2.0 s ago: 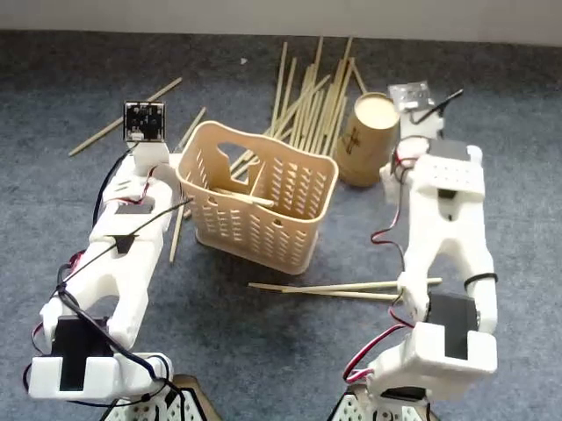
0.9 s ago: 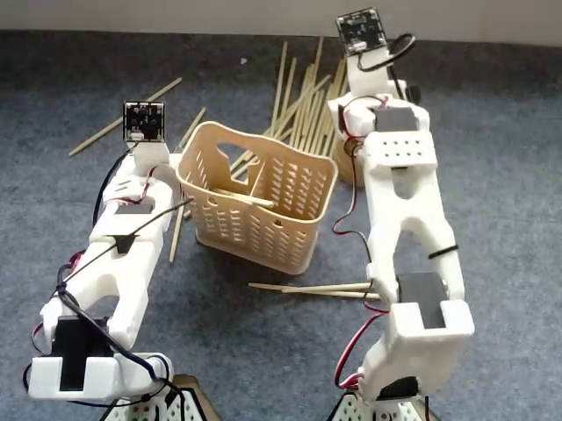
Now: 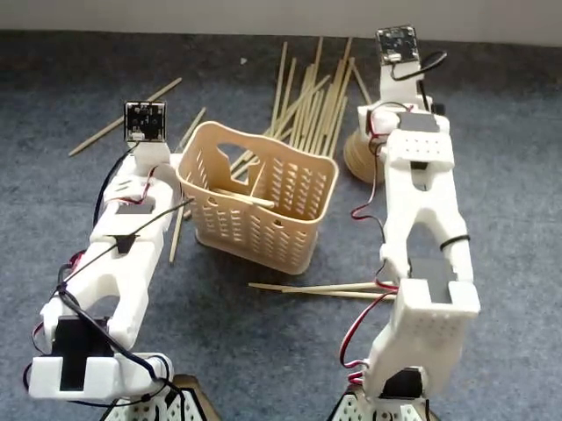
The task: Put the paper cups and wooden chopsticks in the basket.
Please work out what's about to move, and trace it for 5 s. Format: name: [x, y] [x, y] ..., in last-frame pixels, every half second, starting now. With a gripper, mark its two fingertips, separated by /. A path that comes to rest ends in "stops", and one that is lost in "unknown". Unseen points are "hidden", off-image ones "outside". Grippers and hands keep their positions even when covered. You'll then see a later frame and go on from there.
stack of paper cups: [378, 139] [379, 142] [375, 144] [376, 157] [385, 189] [392, 200] [397, 194] [402, 189] [401, 177] [421, 132] [404, 48]
right gripper: [386, 114]/[436, 109] [388, 121]/[436, 118] [379, 127]/[424, 116] [376, 164]/[422, 145] [390, 206]/[431, 188] [394, 222]/[433, 203] [388, 220]/[428, 196] [383, 218]/[423, 189] [390, 211]/[426, 184] [407, 163]/[446, 151] [371, 88]/[436, 75]

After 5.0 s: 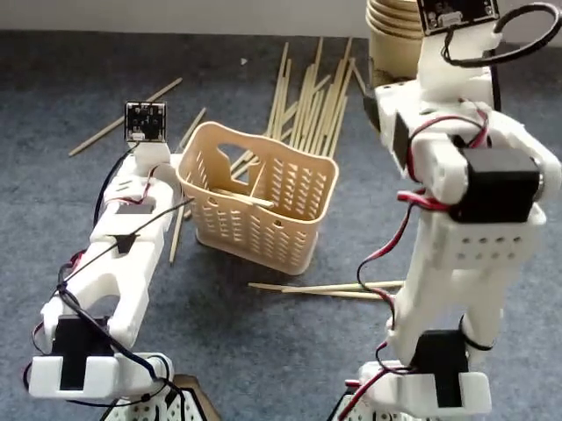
stack of paper cups: [404, 48] [338, 57] [369, 112] [400, 167] [317, 138] [317, 148] [318, 158] [332, 140] [315, 149] [305, 141] [297, 139]
wooden chopstick: [239, 196] [238, 197] [238, 197] [238, 197] [239, 198] [244, 200] [249, 202] [251, 196] [249, 206] [250, 201] [250, 200]
left gripper: [176, 175]/[186, 174] [148, 145]/[179, 142] stops
right gripper: [371, 88]/[436, 75] [300, 105]/[373, 86] [308, 155]/[393, 140] [316, 205]/[413, 195] [270, 176]/[351, 159] [274, 185]/[352, 167] [279, 195]/[353, 175] [291, 175]/[383, 142] [291, 174]/[385, 136] [300, 200]/[393, 159] [307, 221]/[396, 176]

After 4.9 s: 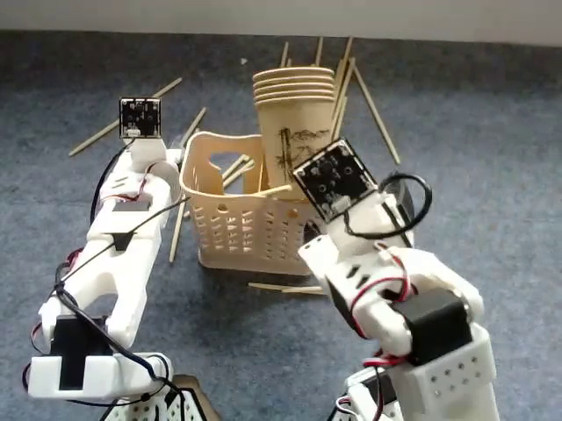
stack of paper cups: [296, 134] [301, 156] [301, 147] [299, 168] [296, 189] [296, 189] [296, 189] [296, 189] [297, 189] [298, 191] [297, 196]
beige plastic basket: [257, 202] [257, 211] [257, 209] [257, 210] [257, 211] stops
wooden chopstick: [250, 196] [249, 214] [249, 210] [249, 213] [249, 216] [249, 216] [249, 216] [249, 216] [250, 216] [250, 217] [250, 221]
left gripper: [148, 145]/[179, 142] [148, 145]/[179, 142] [148, 145]/[179, 142] [148, 145]/[179, 142] [148, 145]/[179, 142] [100, 123]/[153, 118] [107, 106]/[181, 107] [124, 120]/[203, 128] [124, 152]/[196, 165] [128, 177]/[193, 194] [152, 174]/[210, 192]
right gripper: [308, 221]/[400, 177] [302, 219]/[384, 174] [301, 218]/[384, 170] [308, 209]/[398, 160] [314, 201]/[412, 149] [397, 198]/[479, 178] [425, 218]/[492, 219] [418, 232]/[480, 239] [413, 231]/[475, 238] [405, 229]/[468, 235] [383, 225]/[453, 225]

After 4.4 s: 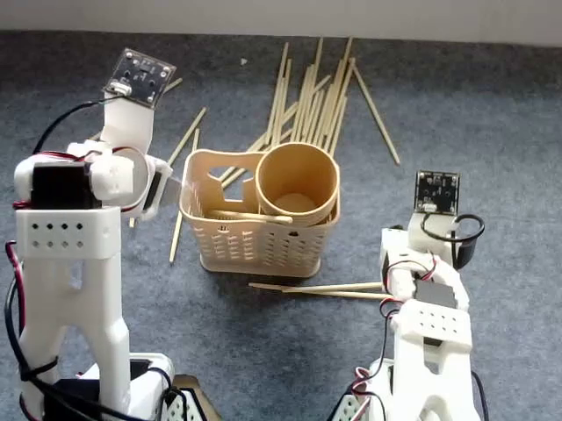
stack of paper cups: [298, 189] [297, 195] [297, 200] [296, 205] [283, 198] [271, 192] [263, 188] stops
beige plastic basket: [259, 211] [260, 214] [261, 217] [262, 219] [250, 221] [238, 223] [231, 224] stops
wooden chopstick: [250, 216] [250, 220] [249, 225] [249, 230] [240, 230] [232, 230] [227, 230] stops
left gripper: [123, 177]/[190, 195] [147, 174]/[206, 193] [171, 171]/[223, 191] [195, 168]/[240, 189] [171, 170]/[207, 188] [148, 172]/[174, 187] [116, 169]/[145, 174] [92, 161]/[132, 152] [105, 157]/[145, 148] [112, 110]/[165, 112] [105, 110]/[179, 131]
right gripper: [409, 230]/[471, 237] [387, 226]/[456, 227] [365, 222]/[441, 217] [342, 218]/[426, 207] [337, 214]/[411, 200] [331, 211]/[397, 193] [339, 212]/[401, 194] [370, 190]/[425, 181] [384, 147]/[420, 146] [386, 153]/[413, 153] [430, 123]/[465, 125]

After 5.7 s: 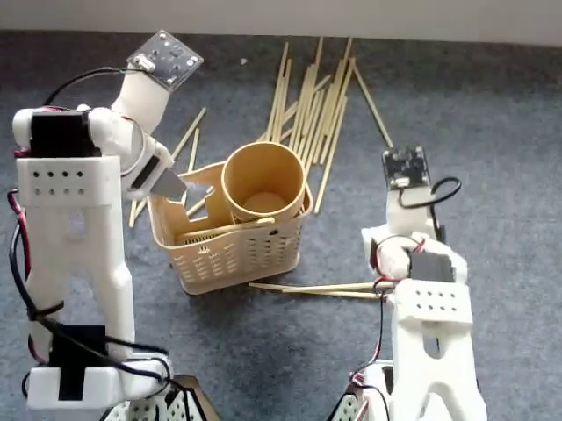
stack of paper cups: [263, 188] [260, 179] [234, 139] [112, 134] [60, 141] [55, 153] hidden [0, 167] [2, 160] [56, 116] [35, 128]
beige plastic basket: [231, 224] [229, 218] [227, 195] [91, 197] [34, 197] [27, 200] [8, 214] [1, 219] [4, 211] [54, 182] [52, 186]
wooden chopstick: [227, 230] [226, 217] [226, 171] [112, 173] [63, 185] [57, 199] hidden [9, 182] [11, 177] [80, 135] [67, 151]
wooden chopstick: [278, 92] [278, 92] [278, 92] [267, 90] stops
wooden chopstick: [281, 110] [281, 110] [281, 110] [272, 108] stops
wooden chopstick: [239, 173] [239, 173] [239, 173] [226, 163] [220, 160] stops
left gripper: [125, 158]/[189, 195] [154, 167]/[189, 195] [176, 180]/[185, 187] [53, 180]/[62, 185] [4, 188]/[14, 192] [5, 200]/[16, 203] outside outside outside [37, 162]/[47, 165] [14, 190]/[25, 193]
right gripper: [397, 235]/[436, 228] [376, 258]/[414, 249] [376, 258]/[414, 249] [376, 258]/[414, 249] [375, 259]/[414, 250] stops

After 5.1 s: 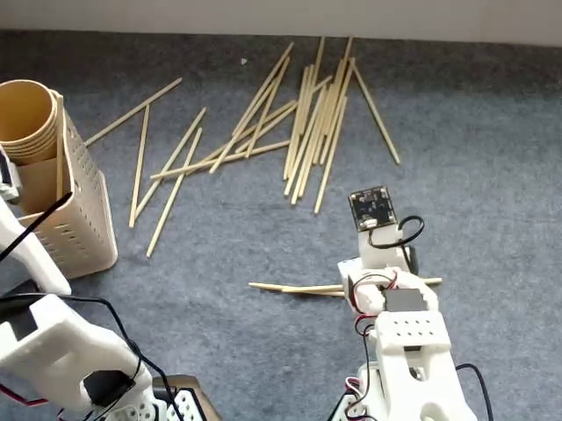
wooden chopstick: [263, 89] [263, 89] [263, 89] [263, 89] [263, 89] [263, 89] [263, 89] [263, 89] [262, 89] [262, 89] [249, 82]
wooden chopstick: [268, 107] [268, 107] [268, 107] [268, 107] [268, 107] [268, 107] [268, 107] [268, 107] [266, 107] [262, 105] [254, 101]
wooden chopstick: [220, 160] [220, 160] [220, 160] [220, 160] [220, 160] [220, 160] [220, 160] [220, 160] [219, 161] [216, 163] [193, 180]
bunch of wooden chopsticks: [311, 130] [311, 130] [311, 130] [311, 130] [311, 130] [311, 130] [311, 130] [311, 130] [307, 132] [299, 137] [267, 161]
left gripper: [9, 197]/[19, 200] [0, 171]/[11, 162] outside [22, 213]/[59, 199] [66, 228]/[110, 219] [70, 228]/[116, 219] [73, 227]/[119, 219] [76, 227]/[122, 219] stops
right gripper: [371, 261]/[411, 252] [371, 261]/[411, 252] [371, 261]/[411, 252] [372, 243]/[412, 234] [373, 153]/[417, 147] [344, 142]/[382, 139] [321, 156]/[357, 149] [297, 169]/[333, 160] [285, 178]/[317, 169] [290, 182]/[316, 176] [261, 219]/[277, 213]

